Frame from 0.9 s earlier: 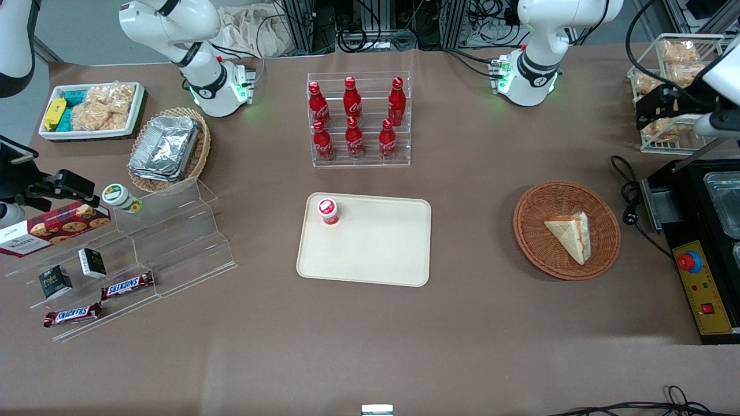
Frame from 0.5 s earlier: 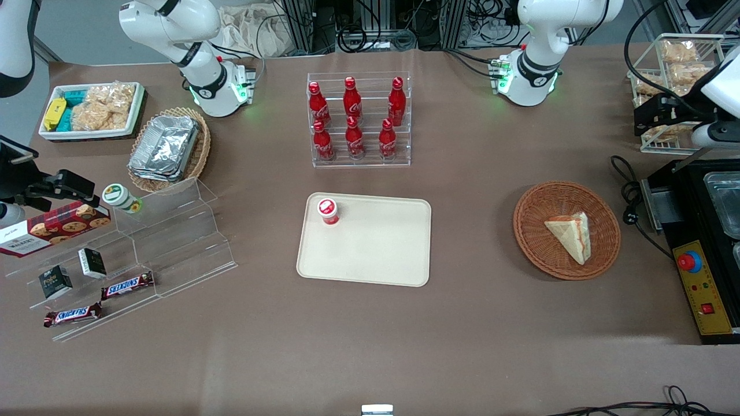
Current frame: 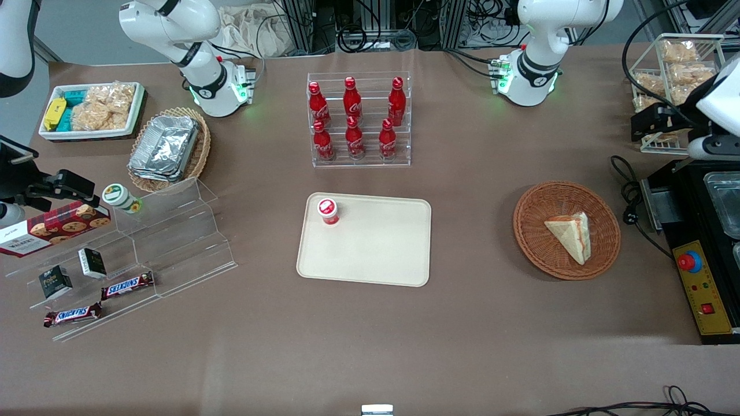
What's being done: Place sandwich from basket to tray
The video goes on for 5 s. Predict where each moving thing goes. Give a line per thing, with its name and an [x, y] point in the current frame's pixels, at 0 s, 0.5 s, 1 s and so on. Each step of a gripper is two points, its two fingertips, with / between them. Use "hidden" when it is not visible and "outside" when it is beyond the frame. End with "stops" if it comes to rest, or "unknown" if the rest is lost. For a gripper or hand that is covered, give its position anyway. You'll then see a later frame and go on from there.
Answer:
triangular wrapped sandwich: [571, 236] [571, 236] [571, 236] [571, 236] [571, 236] [565, 232] [531, 216] hidden hidden hidden [415, 235]
gripper: [633, 143]/[683, 144] [623, 181]/[667, 173] [603, 220]/[636, 204] [576, 236]/[603, 221] [565, 243]/[588, 228] [572, 239]/[579, 233] [542, 217]/[551, 213] [464, 218]/[473, 216] [421, 230]/[430, 228] [419, 235]/[428, 234] [412, 231]/[423, 231]

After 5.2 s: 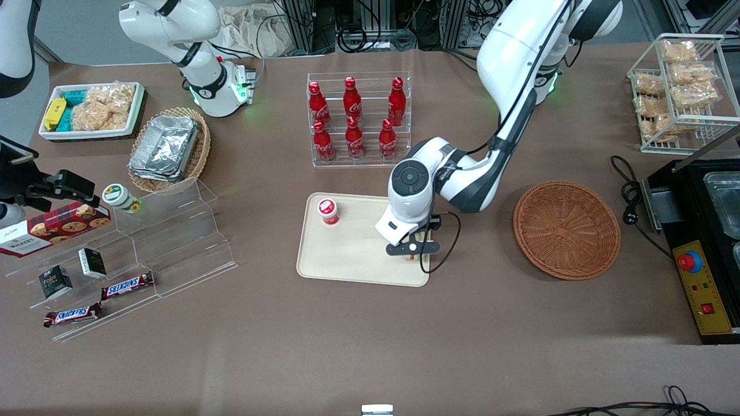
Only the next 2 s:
gripper: [403, 237]/[424, 236] [441, 253]/[477, 240] [512, 238]/[551, 223] [589, 189]/[636, 182] [631, 136]/[684, 133]

